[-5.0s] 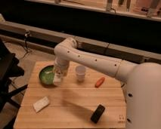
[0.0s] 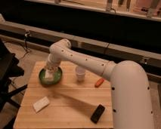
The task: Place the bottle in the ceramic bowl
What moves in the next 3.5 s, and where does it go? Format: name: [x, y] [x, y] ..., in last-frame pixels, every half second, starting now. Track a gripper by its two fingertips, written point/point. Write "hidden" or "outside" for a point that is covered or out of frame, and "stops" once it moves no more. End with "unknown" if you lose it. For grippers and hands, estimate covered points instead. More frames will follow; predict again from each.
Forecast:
white labeled bottle: [50, 73] [50, 73] [50, 73] [51, 73] [51, 73] [51, 73] [50, 73] [51, 76]
robot's right gripper: [51, 71]/[48, 70] [52, 71]/[48, 70] [52, 71]/[48, 70] [52, 71]/[49, 70] [52, 71]/[49, 70] [54, 71]/[47, 69] [58, 72]/[43, 69] [58, 72]/[42, 68]

